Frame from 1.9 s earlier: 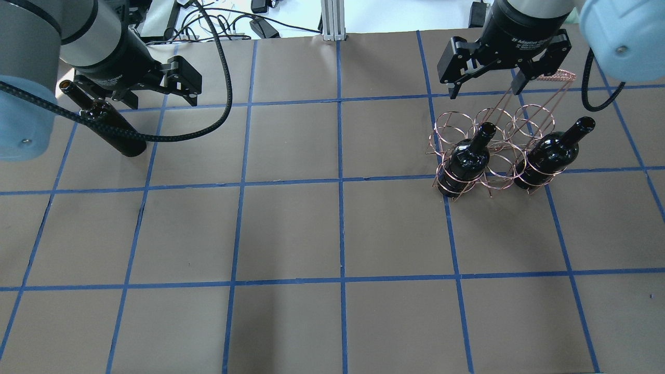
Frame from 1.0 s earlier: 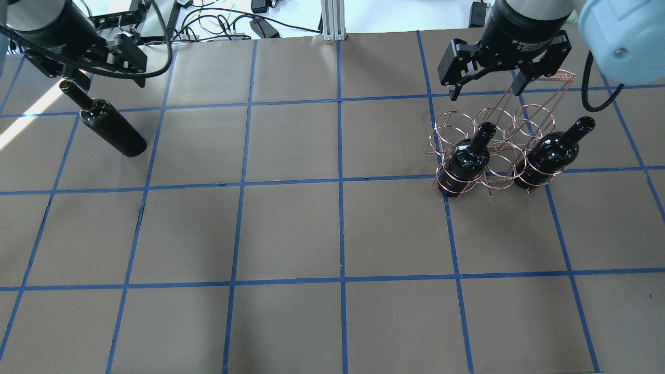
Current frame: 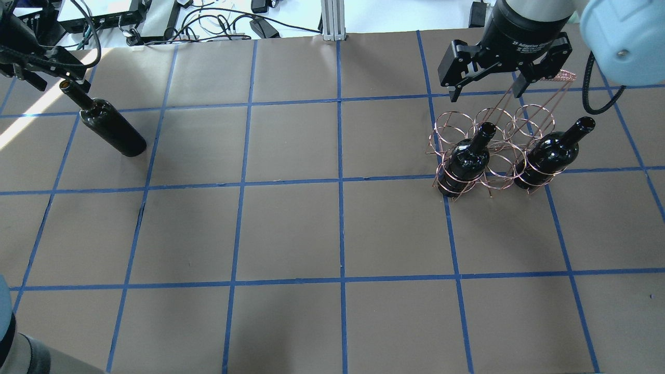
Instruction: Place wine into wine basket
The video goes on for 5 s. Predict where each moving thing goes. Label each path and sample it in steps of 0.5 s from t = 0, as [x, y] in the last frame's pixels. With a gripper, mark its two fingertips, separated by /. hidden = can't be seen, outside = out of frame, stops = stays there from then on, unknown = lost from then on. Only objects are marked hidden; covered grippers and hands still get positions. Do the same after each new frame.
dark wine bottle: [109, 124] [109, 124] [109, 124] [109, 124] [107, 122] [136, 134] [193, 155] [250, 177] [289, 197] [311, 216] [315, 219]
robot's left gripper: [41, 84]/[83, 86] [53, 95]/[92, 96] [55, 92]/[93, 94] [64, 94]/[91, 96] [70, 93]/[84, 95] [75, 102]/[88, 103] [120, 121]/[135, 120] [210, 148]/[225, 145] [286, 190]/[302, 185] [302, 203]/[318, 199] [298, 200]/[320, 194]

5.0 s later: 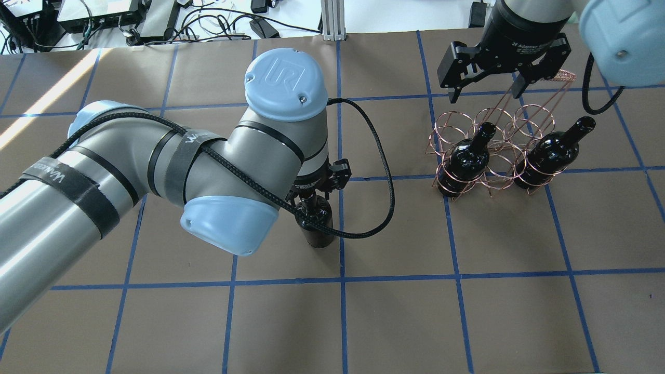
robot's left gripper: [297, 200]/[320, 194] [264, 175]/[312, 164] [191, 135]/[242, 126] [159, 123]/[216, 112] [155, 124]/[212, 113] [142, 122]/[201, 114] [140, 126]/[200, 117] stops
robot's right gripper: [454, 98]/[513, 93] [451, 100]/[510, 96] [405, 117]/[464, 117] [341, 150]/[397, 153] [303, 172]/[357, 173] [290, 180]/[341, 181] [284, 191]/[332, 192] [287, 196]/[332, 196] [292, 200]/[329, 200] [296, 209]/[320, 210] [300, 209]/[316, 209]

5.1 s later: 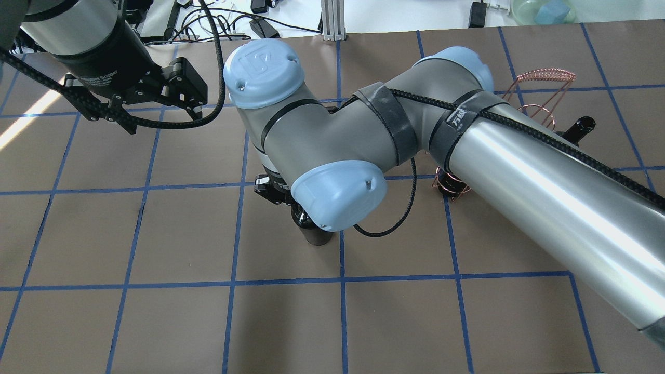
dark wine bottle: [313, 215] [314, 212] [372, 201] [439, 188] [502, 174] [540, 148] [536, 128] [533, 121] [536, 121] [532, 124] [528, 128]
robot's right gripper: [300, 209]/[316, 209] [301, 206]/[318, 206] [333, 191]/[351, 190] [424, 171]/[444, 168] [512, 156]/[533, 150] [559, 128]/[579, 120] [557, 106]/[575, 98] [560, 99]/[577, 91] [561, 97]/[577, 91] [557, 100]/[574, 94] [554, 105]/[570, 99]

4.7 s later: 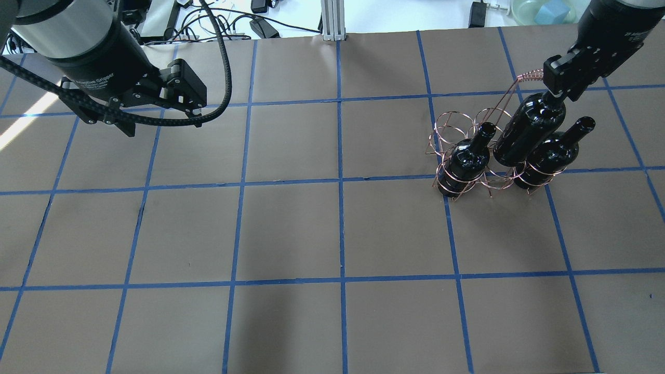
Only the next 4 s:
dark wine bottle: [531, 126] [526, 130] [521, 134] [514, 140] [508, 147] [507, 156] stops
robot's right gripper: [556, 102]/[572, 96] [553, 107]/[569, 101] [547, 108]/[563, 103] [531, 117]/[545, 112] [524, 120]/[538, 116] [521, 122]/[544, 116] [534, 102]/[587, 91] [534, 125]/[605, 118] [482, 145]/[555, 140]

